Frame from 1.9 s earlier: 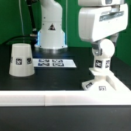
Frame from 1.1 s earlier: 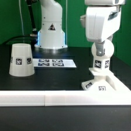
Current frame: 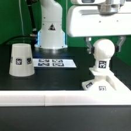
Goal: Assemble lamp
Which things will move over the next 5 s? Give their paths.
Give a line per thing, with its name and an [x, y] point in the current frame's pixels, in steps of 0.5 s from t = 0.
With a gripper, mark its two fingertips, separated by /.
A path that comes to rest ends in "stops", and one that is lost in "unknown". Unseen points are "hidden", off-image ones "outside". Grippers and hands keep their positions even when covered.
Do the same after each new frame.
gripper: [94, 53]/[114, 51] [92, 52]/[114, 52] [93, 52]/[114, 53] [96, 51]/[110, 54] [97, 51]/[111, 55] [94, 51]/[117, 54] [91, 51]/[117, 51] [89, 49]/[114, 47] [81, 44]/[105, 42] [81, 45]/[105, 43] [56, 42]/[79, 40]

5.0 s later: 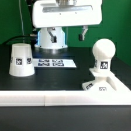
white lamp shade: [22, 61] [22, 61] [22, 61] [22, 61] [22, 61] [22, 61] [22, 61] [22, 59] [25, 58] [37, 51] [49, 44]
gripper: [56, 42]/[79, 40] [51, 42]/[73, 41] [23, 41]/[46, 40] [21, 41]/[43, 40] [22, 43]/[42, 42] [23, 46]/[43, 45] [22, 50]/[42, 49] [31, 49]/[33, 49] [32, 49]/[33, 49] [52, 36]/[54, 36] [67, 26]/[69, 26]

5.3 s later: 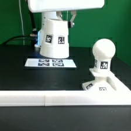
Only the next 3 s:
white lamp shade: [56, 40] [69, 30] [88, 21] [100, 22] [103, 37] [102, 50] [101, 58]
gripper: [66, 27]/[68, 27] [80, 19]/[82, 18] [100, 3]/[102, 3] [117, 10]/[119, 10] [117, 23]/[119, 23] [115, 39]/[117, 39] [112, 39]/[114, 38]

